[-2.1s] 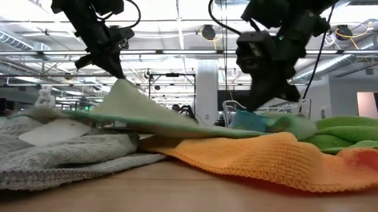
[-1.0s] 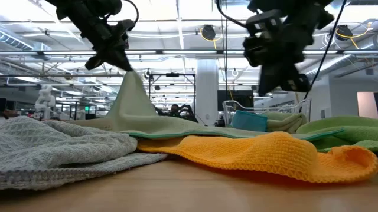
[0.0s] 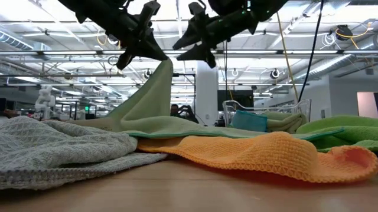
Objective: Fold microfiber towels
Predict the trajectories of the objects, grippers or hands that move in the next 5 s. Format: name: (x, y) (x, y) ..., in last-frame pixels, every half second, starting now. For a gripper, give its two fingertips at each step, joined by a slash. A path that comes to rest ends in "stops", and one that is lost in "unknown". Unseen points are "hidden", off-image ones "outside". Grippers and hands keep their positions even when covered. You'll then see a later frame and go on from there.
pale green microfiber towel: (171, 116) (171, 116) (171, 116) (172, 116) (172, 116) (171, 116) (169, 115) (170, 116) (174, 95) (177, 73) (174, 57)
robot's left gripper: (166, 60)/(166, 60) (168, 58)/(168, 58) (168, 58)/(168, 57) (129, 91)/(138, 82) (94, 125)/(107, 113) (87, 131)/(99, 118) (86, 127)/(92, 121) (84, 131)/(91, 125) (87, 128)/(92, 123) (103, 65)/(103, 65) outside
robot's right gripper: (173, 48)/(177, 58) (163, 51)/(166, 60) (164, 56)/(165, 57) (167, 58)/(167, 58) (167, 59)/(167, 59) (169, 60)/(169, 60) (173, 63)/(173, 63) (176, 65)/(176, 65) (178, 66)/(178, 66) (185, 42)/(185, 42) outside

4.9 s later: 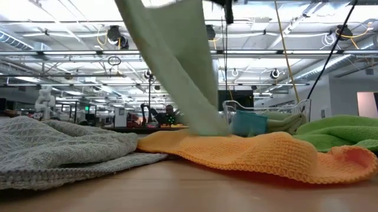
pale green microfiber towel: (180, 56) (151, 62) (144, 91) (143, 77) (128, 64) (136, 88) (145, 106) (142, 109) (137, 116) (132, 118) (131, 122)
robot's left gripper: outside outside (105, 34)/(105, 34) (92, 24)/(92, 24) outside (95, 64)/(96, 64) (95, 72)/(95, 72) (80, 82)/(80, 82) (65, 94)/(65, 94) (56, 96)/(55, 96) (49, 101)/(48, 101)
robot's right gripper: outside outside (191, 34)/(191, 34) (197, 22)/(197, 22) outside (186, 56)/(186, 56) (186, 61)/(186, 61) (200, 85)/(200, 85) (208, 98)/(208, 98) (211, 106)/(211, 106) (210, 95)/(212, 103)

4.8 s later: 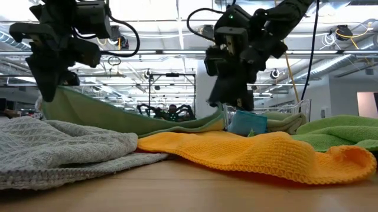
pale green microfiber towel: (129, 120) (134, 127) (136, 130) (136, 130) (136, 130) (136, 130) (136, 130) (136, 129) (122, 124) (127, 119) (147, 118)
robot's left gripper: (48, 102)/(47, 101) (51, 101)/(47, 97) (36, 106)/(31, 98) (59, 112)/(67, 108) (71, 115)/(82, 110) (68, 128)/(78, 124) (69, 133)/(75, 129) (69, 140)/(72, 139) (90, 107)/(91, 107) (122, 84)/(122, 84) (156, 74)/(156, 74)
robot's right gripper: (211, 101)/(212, 104) (216, 80)/(218, 95) (215, 50)/(215, 64) (206, 71)/(210, 82) (197, 71)/(204, 82) (199, 69)/(205, 80) (208, 67)/(211, 78) (206, 69)/(209, 79) (176, 68)/(179, 79) (152, 74)/(153, 86) (171, 80)/(173, 93)

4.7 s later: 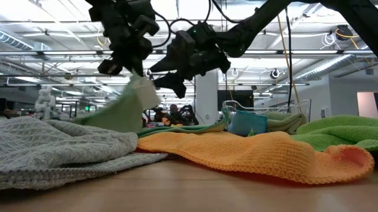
pale green microfiber towel: (138, 118) (153, 118) (169, 118) (181, 118) (186, 120) (186, 123) (186, 127) (187, 128) (187, 128) (187, 128) (182, 128)
orange towel: (259, 155) (258, 156) (257, 156) (254, 157) (250, 157) (248, 156) (246, 156) stops
robot's left gripper: (139, 78)/(139, 78) (166, 81)/(166, 80) (192, 91)/(192, 91) (201, 93)/(201, 92) (205, 98)/(205, 98) (202, 100)/(211, 89) (160, 99)/(170, 89) (135, 125)/(155, 110) (133, 139)/(158, 123) (147, 151)/(166, 138) (151, 145)/(152, 144)
robot's right gripper: (150, 70)/(151, 83) (191, 81)/(192, 93) (219, 95)/(220, 109) (229, 99)/(228, 113) (237, 110)/(236, 121) (242, 102)/(243, 111) (234, 97)/(237, 107) (226, 92)/(232, 104) (221, 90)/(229, 103) (221, 92)/(228, 104) (206, 80)/(212, 93)

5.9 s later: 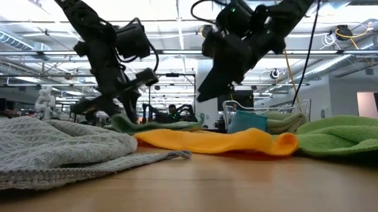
pale green microfiber towel: (157, 127) (156, 128) (156, 128) (156, 128) (156, 128) (155, 128) (155, 128) (155, 128) (154, 128) (150, 127) (149, 127)
orange towel: (220, 142) (220, 143) (220, 143) (220, 143) (220, 143) (220, 144) (220, 144) (220, 144) (216, 144) (211, 143) (210, 143)
robot's left gripper: (128, 132)/(135, 129) (108, 112)/(125, 100) (131, 95)/(136, 86) (137, 111)/(143, 105) (138, 112)/(143, 106) (135, 114)/(138, 109) (135, 113)/(139, 109) (136, 117)/(140, 113) (138, 120)/(143, 116) stops
robot's right gripper: (198, 92)/(198, 100) (197, 109)/(192, 110) (203, 120)/(196, 116) (196, 132)/(187, 123) (194, 129)/(184, 120) (200, 135)/(189, 124) (194, 132)/(184, 121) (200, 135)/(188, 122) (194, 139)/(182, 125) (181, 121)/(173, 108) (177, 117)/(172, 109)

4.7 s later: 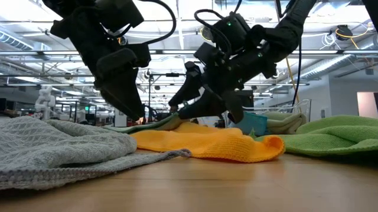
pale green microfiber towel: (149, 127) (149, 127) (151, 125) (151, 119) (151, 118) (150, 116) (151, 115) (153, 109) (156, 93) (157, 93) (169, 100)
orange towel: (210, 143) (210, 143) (210, 144) (210, 144) (210, 144) (210, 144) (210, 144) (225, 147) (261, 155) (269, 156) (270, 157)
robot's left gripper: (138, 120)/(143, 117) (138, 119)/(144, 117) (141, 117)/(148, 114) (112, 115)/(119, 115) (103, 98)/(107, 95) (109, 119)/(107, 128) (114, 134)/(112, 144) (120, 133)/(120, 133) (127, 77)/(127, 76) (125, 83)/(125, 82) (135, 93)/(135, 92)
robot's right gripper: (178, 117)/(170, 106) (179, 119)/(175, 114) (178, 119)/(178, 119) (171, 108)/(171, 108) (171, 107)/(171, 107) (170, 101)/(170, 101) (170, 99)/(170, 99) (175, 96)/(175, 96) (187, 60)/(187, 60) (189, 59)/(189, 59) (209, 60)/(206, 75)

